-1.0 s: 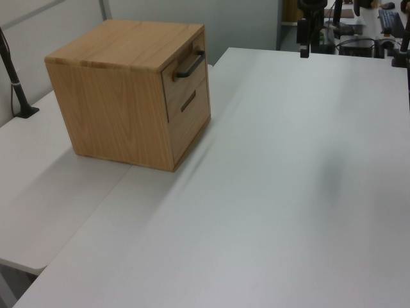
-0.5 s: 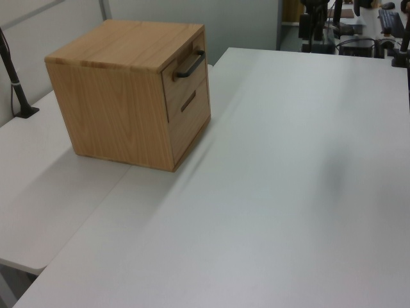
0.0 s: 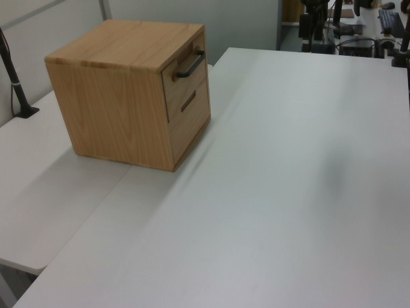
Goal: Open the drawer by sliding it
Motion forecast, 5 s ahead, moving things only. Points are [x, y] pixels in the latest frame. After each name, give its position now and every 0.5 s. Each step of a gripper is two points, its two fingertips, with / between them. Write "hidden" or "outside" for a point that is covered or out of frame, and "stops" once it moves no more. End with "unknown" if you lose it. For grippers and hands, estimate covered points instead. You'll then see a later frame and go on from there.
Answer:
wooden drawer with black handle: [146, 74] [146, 74] [146, 74] [146, 74] [146, 74] [147, 74] [167, 76] [196, 80] [209, 82] [217, 83] [218, 83]
gripper: [318, 41]/[307, 52] [300, 46]/[287, 56] [260, 52]/[235, 45] [225, 59]/[208, 45] [209, 69]/[194, 57] [197, 69]/[193, 67] [217, 72]/[213, 69] [250, 77]/[248, 76] [264, 80]/[261, 79] [291, 80]/[269, 75] [318, 51]/[293, 51]

